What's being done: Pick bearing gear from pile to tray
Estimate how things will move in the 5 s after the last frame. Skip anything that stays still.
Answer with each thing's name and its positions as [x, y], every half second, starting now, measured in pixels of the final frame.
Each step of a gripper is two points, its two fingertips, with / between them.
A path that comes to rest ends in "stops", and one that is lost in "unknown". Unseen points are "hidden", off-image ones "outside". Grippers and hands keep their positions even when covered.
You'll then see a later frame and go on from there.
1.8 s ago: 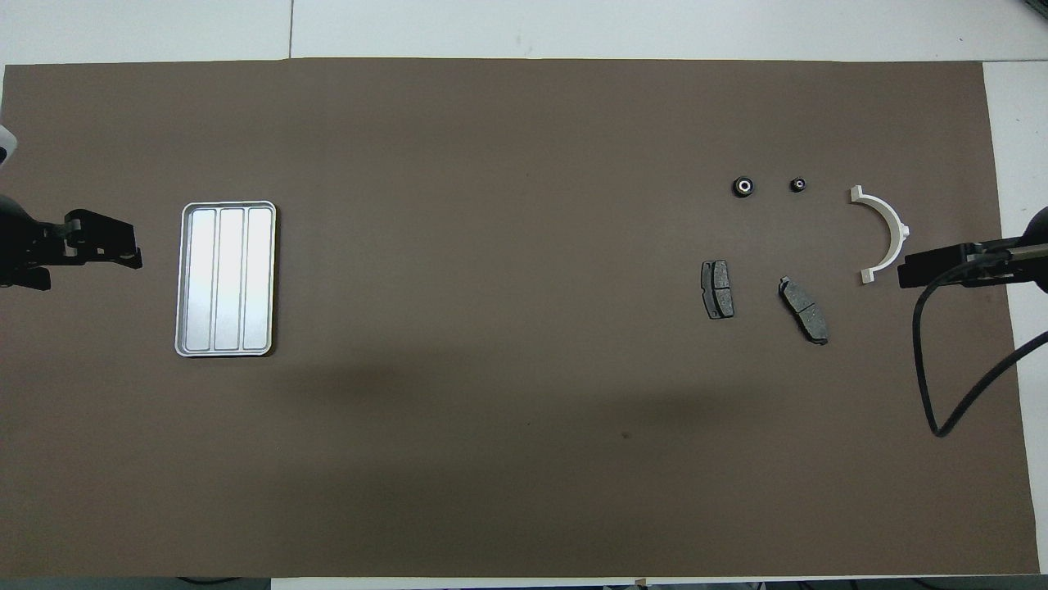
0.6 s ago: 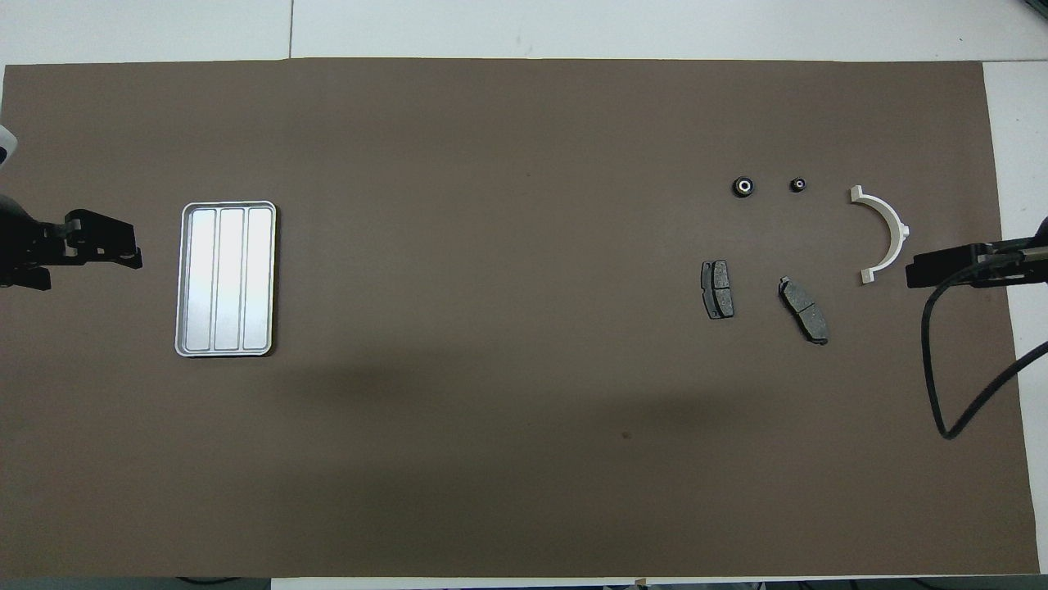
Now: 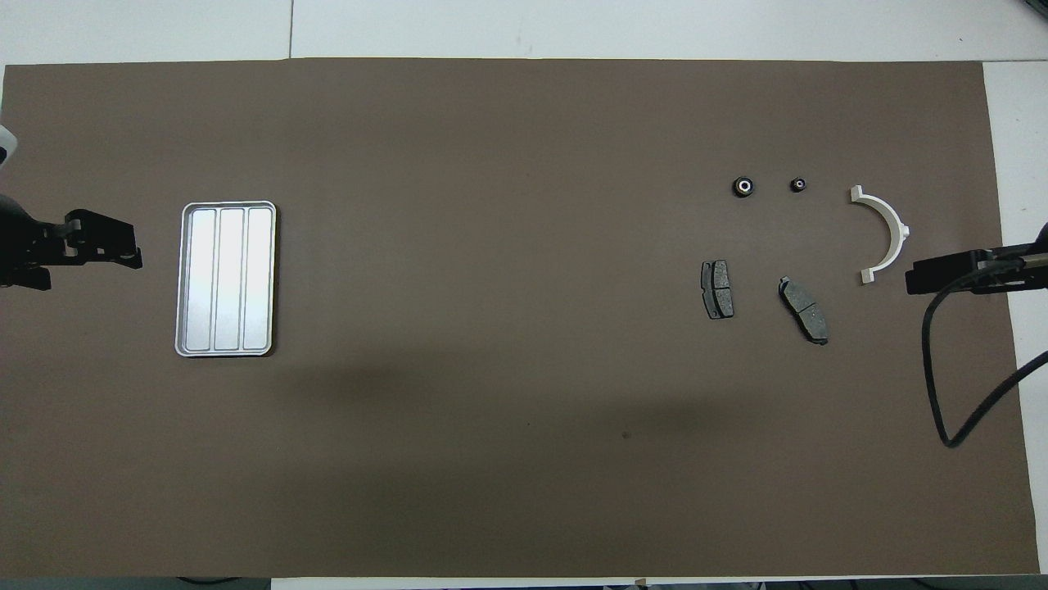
robot's right gripper: [1009, 276]/[915, 281] [1004, 274]/[909, 281] [899, 225]/[824, 231] [822, 211]/[760, 216] [792, 205]/[734, 206] [783, 195]/[727, 197] [774, 189]/[723, 189] [766, 187]/[727, 187] [760, 181]/[739, 180] [761, 190]/[739, 190] [734, 209]/[706, 207]

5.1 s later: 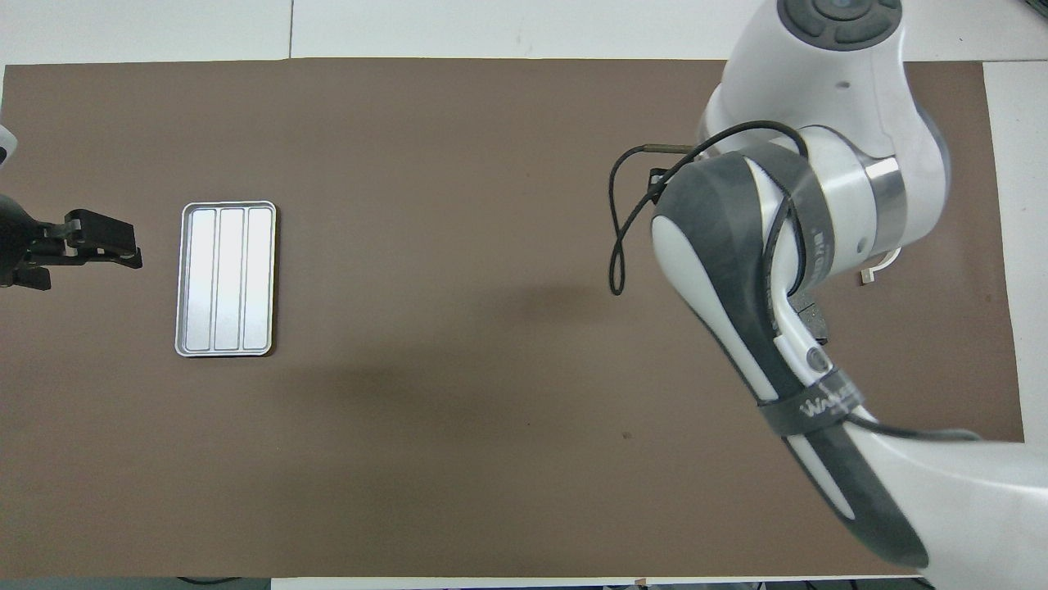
robot's left gripper: [130, 257]/[43, 278] [130, 257]/[43, 278] [130, 257]/[43, 278] [130, 258]/[43, 278] [133, 259]/[46, 279] [155, 258]/[72, 284] [373, 238]/[312, 271] [481, 277]/[432, 306] [485, 279]/[437, 309] [484, 287]/[446, 311] [473, 291]/[453, 304]
robot's right gripper: [709, 222]/[682, 218] [518, 297]/[493, 283] [468, 312]/[448, 299] [465, 300]/[447, 288] [478, 308]/[456, 294] [614, 232]/[550, 212] [810, 156]/[743, 165] [842, 171]/[782, 179] [828, 180]/[772, 185] stops

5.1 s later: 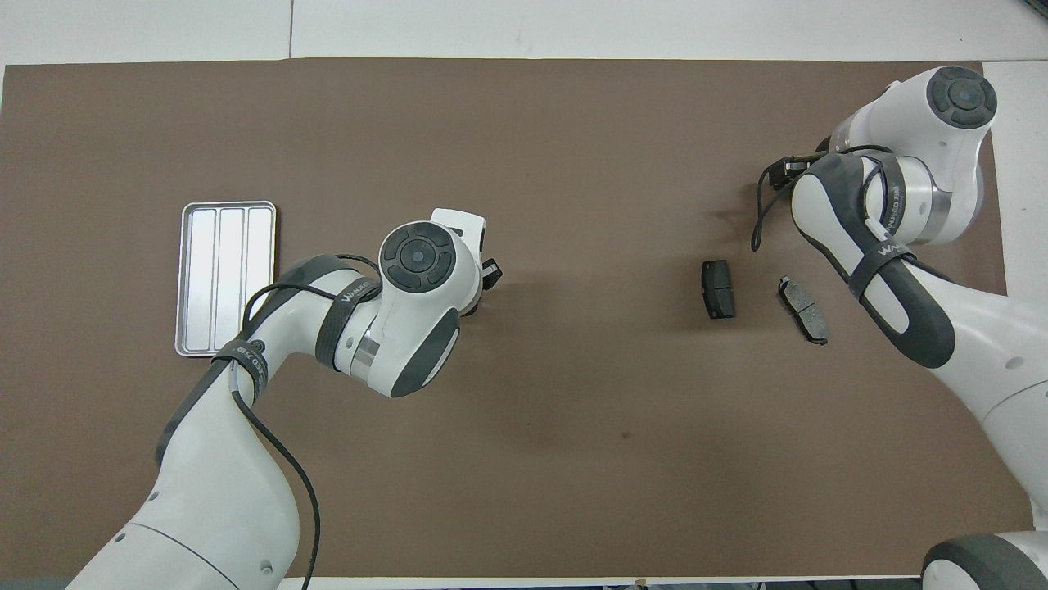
larger black bearing gear: hidden [365, 284] [226, 297] [215, 311] [219, 321] [226, 323] [226, 323] [226, 323] hidden hidden [226, 323]
robot's left gripper: [471, 291]/[454, 303] [378, 271]/[358, 281] [236, 285]/[214, 290] [221, 300]/[200, 305] [227, 310]/[206, 314] [233, 312]/[212, 317] [241, 306]/[199, 317] [271, 264]/[224, 283] [373, 263]/[324, 290] [468, 272]/[429, 297] [470, 281]/[440, 299]
robot's right gripper: [825, 179]/[779, 181] [810, 179]/[791, 179] [809, 184]/[796, 184] [787, 196]/[770, 196] [570, 277]/[553, 268] [478, 306]/[464, 297] [467, 294]/[455, 286] [472, 295]/[460, 287] [536, 257]/[487, 220] [739, 191]/[662, 183] [852, 174]/[773, 175]

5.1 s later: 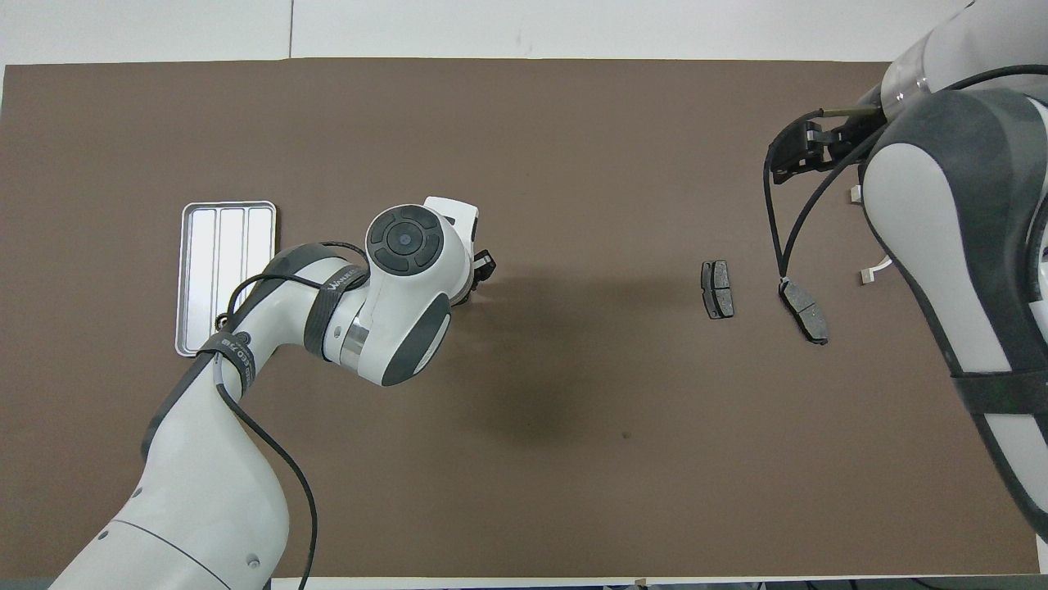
robot's left gripper: [468, 282]/[442, 298] [468, 283]/[443, 299] [468, 287]/[450, 299] [432, 278]/[420, 286] [227, 249]/[212, 255] [227, 255]/[212, 260] [231, 254]/[217, 260] [233, 258]/[219, 263] [243, 252]/[202, 268] [170, 274]/[98, 298] [149, 286]/[73, 312]
robot's right gripper: [858, 174]/[779, 174] [940, 199]/[856, 201] [977, 266]/[886, 269] [985, 270]/[893, 273] [1001, 265]/[907, 266] stops

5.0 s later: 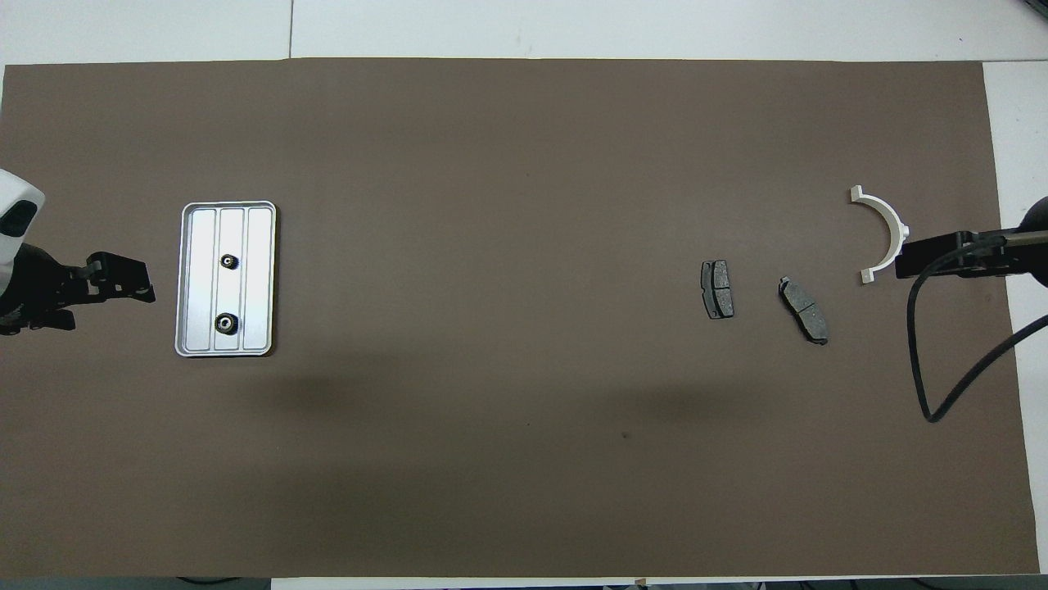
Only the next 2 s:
robot's left gripper: [149, 286]/[73, 312] [128, 262]/[46, 285] stops

